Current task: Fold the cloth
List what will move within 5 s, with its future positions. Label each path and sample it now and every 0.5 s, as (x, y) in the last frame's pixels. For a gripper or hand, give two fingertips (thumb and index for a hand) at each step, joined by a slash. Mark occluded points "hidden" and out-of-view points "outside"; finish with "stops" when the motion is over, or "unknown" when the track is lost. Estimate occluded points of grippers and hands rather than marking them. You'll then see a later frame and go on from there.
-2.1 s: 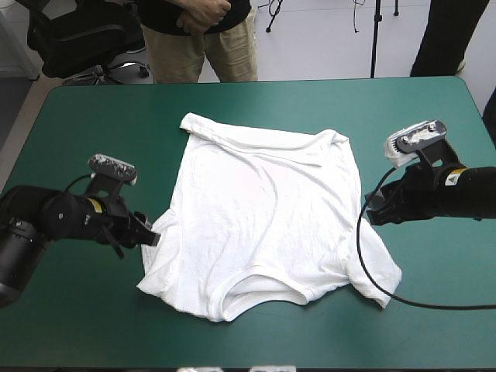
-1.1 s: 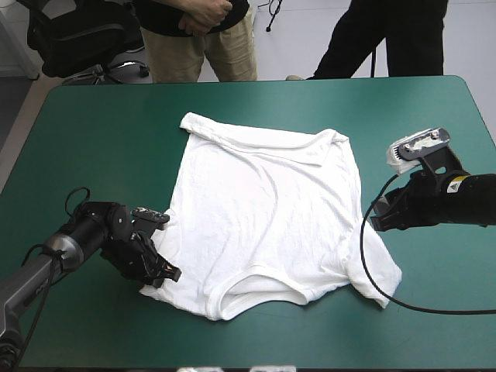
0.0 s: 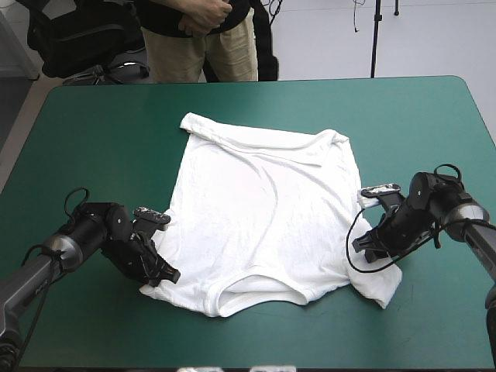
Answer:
white t-shirt: (265, 219) (265, 219) (263, 194) (266, 192) (271, 197) (276, 202) stops
left gripper: (155, 284)/(157, 279) (162, 279)/(164, 274) (154, 208)/(155, 202) (147, 161)/(147, 155) (140, 124)/(141, 117) (133, 87)/(134, 80) (176, 90)/(176, 84) (186, 118)/(181, 107) (176, 162)/(168, 143) (176, 226)/(175, 206) (184, 271)/(189, 254)
right gripper: (370, 261)/(368, 248) (364, 256)/(362, 250) (364, 199)/(362, 193) (371, 163)/(370, 156) (380, 135)/(378, 128) (388, 106)/(387, 100) (358, 107)/(356, 102) (366, 96)/(363, 84) (395, 112)/(392, 90) (409, 177)/(406, 152) (405, 219)/(400, 195)

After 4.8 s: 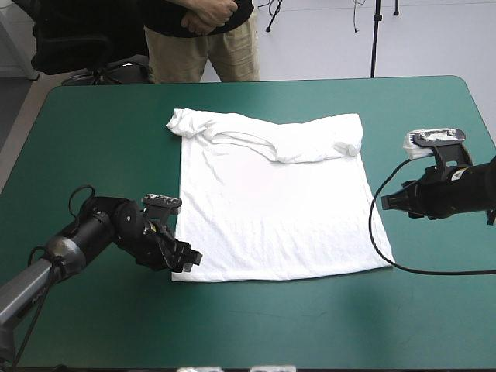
white t-shirt: (275, 201) (275, 201) (275, 201) (275, 201) (275, 201) (279, 185) (286, 159) (264, 126) (263, 121) (267, 82) (257, 49)
left gripper: (183, 271)/(188, 252) (186, 270)/(190, 258) (190, 269)/(192, 264) (190, 269)/(193, 264) (191, 269)/(193, 264) (178, 224)/(180, 219) (157, 151)/(158, 145) (97, 40)/(99, 32) outside outside outside
right gripper: (408, 213)/(403, 188) (401, 229)/(396, 204) (394, 244)/(388, 220) (384, 251)/(380, 235) (374, 258)/(371, 250) (375, 218)/(373, 212) (384, 146)/(382, 140) (409, 59)/(407, 50) outside outside outside

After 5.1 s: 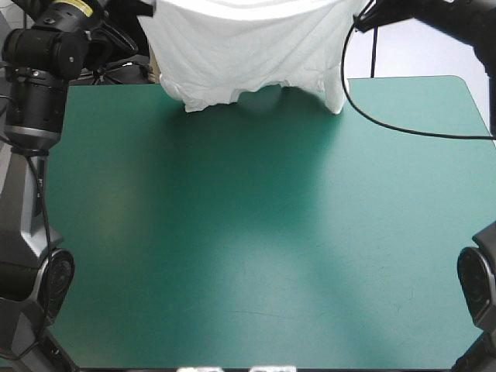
white t-shirt: (253, 43) (253, 94) (254, 145) (255, 190) (255, 193) (256, 201) stops
left gripper: outside outside outside (138, 259)/(139, 255) (143, 272)/(144, 266) (158, 260)/(152, 244) (165, 213)/(162, 198) (172, 165)/(171, 151) (173, 159)/(174, 150) (173, 163)/(174, 158) (173, 163)/(174, 158)
right gripper: outside outside outside (363, 282)/(360, 277) (364, 277)/(361, 271) (367, 277)/(358, 255) (366, 252)/(359, 230) (365, 226)/(360, 206) (358, 197)/(353, 177) (350, 166)/(345, 148) (334, 172)/(332, 160)
hand on the left: outside outside outside (235, 8)/(226, 22) (234, 7)/(225, 22) (234, 7)/(225, 22) (230, 7)/(220, 21) (226, 7)/(215, 21) (235, 5)/(224, 19) (248, 2)/(235, 16) (261, 1)/(250, 11)
hand on the right: outside outside outside (198, 19)/(202, 35) (197, 18)/(201, 34) (197, 18)/(201, 34) (193, 17)/(198, 34) (189, 17)/(194, 33) (198, 13)/(203, 28) (211, 8)/(216, 23) (229, 2)/(234, 15)

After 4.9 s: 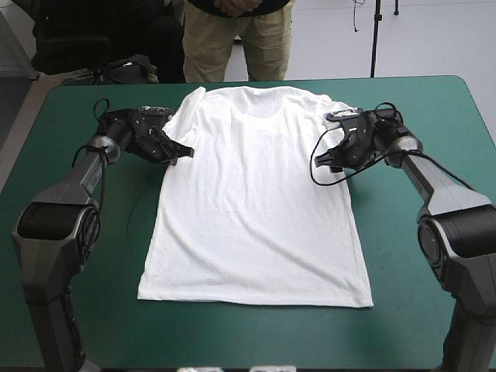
white t-shirt: (256, 201) (256, 201) (258, 192) (251, 163) (242, 126) (240, 95) (237, 64) (243, 109) (250, 161) (256, 201) (257, 206)
left gripper: (173, 163)/(174, 158) (173, 163)/(174, 158) (163, 140)/(164, 135) (130, 103)/(131, 97) (111, 68)/(112, 62) (116, 45)/(117, 39) (121, 22)/(121, 16) (130, 94)/(130, 89) (139, 175)/(140, 170) (147, 236)/(149, 228) (159, 218)/(159, 200)
right gripper: (334, 172)/(332, 159) (333, 172)/(332, 167) (341, 141)/(340, 136) (366, 115)/(364, 109) (377, 93)/(375, 86) (367, 70)/(366, 64) (358, 47)/(356, 41) (359, 112)/(358, 107) (361, 185)/(360, 180) (362, 240)/(363, 234) (377, 228)/(372, 209)

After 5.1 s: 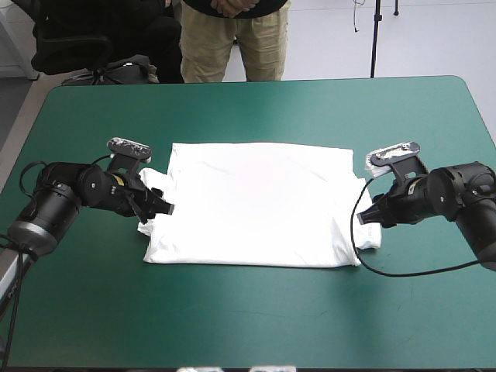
left gripper: (161, 212)/(160, 193) (166, 206)/(164, 187) (168, 204)/(166, 185) (162, 203)/(159, 185) (151, 201)/(148, 184) (143, 198)/(139, 182) (147, 184)/(147, 173) (150, 177)/(153, 171) (159, 178)/(161, 174) (197, 193)/(201, 189) (216, 210)/(220, 205)
right gripper: (381, 224)/(374, 203) (377, 220)/(373, 210) (372, 202)/(370, 198) (359, 193)/(356, 186) (341, 195)/(334, 184) (325, 197)/(316, 182) (325, 194)/(316, 177) (325, 193)/(316, 175) (325, 193)/(316, 175) (325, 193)/(316, 175) (330, 203)/(321, 185)

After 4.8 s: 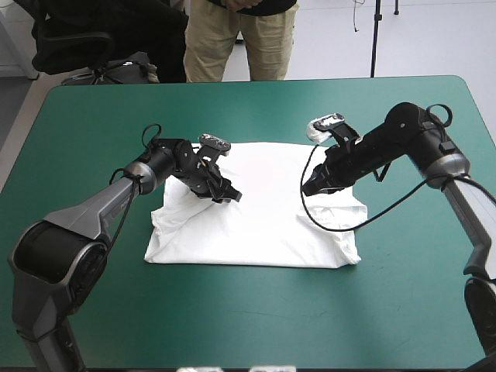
white t-shirt: (256, 206) (256, 206) (256, 206) (256, 206) (256, 206) (256, 206) (254, 207) (253, 204) (256, 190) (261, 188) (263, 184)
left gripper: (223, 202)/(228, 199) (201, 225)/(205, 217) (179, 247)/(183, 236) (167, 261)/(169, 254) (167, 260)/(170, 256) (167, 260)/(170, 256) (158, 249)/(159, 244) (153, 228)/(153, 223) (166, 173)/(166, 167) (181, 157)/(181, 153) (192, 142)/(194, 124)
right gripper: (325, 193)/(316, 175) (339, 223)/(330, 205) (352, 252)/(344, 235) (360, 271)/(353, 254) (361, 271)/(354, 248) (352, 264)/(350, 258) (355, 253)/(354, 248) (357, 235)/(356, 229) (349, 186)/(347, 181) (343, 176)/(341, 171) (367, 163)/(363, 149)
hand on the left: (262, 0)/(250, 7) (252, 1)/(240, 10) (241, 2)/(230, 14) (233, 2)/(222, 16) (257, 5)/(245, 18) (266, 4)/(254, 18) (260, 3)/(248, 17) (253, 3)/(241, 17) (246, 5)/(234, 18) (251, 2)/(239, 16) (254, 2)/(242, 16)
hand on the right: (231, 0)/(236, 11) (219, 4)/(224, 17) (207, 8)/(213, 23) (198, 11)/(203, 26) (221, 12)/(226, 26) (230, 11)/(235, 26) (224, 10)/(229, 25) (218, 9)/(223, 25) (213, 10)/(219, 25) (216, 11)/(222, 26) (218, 11)/(224, 26)

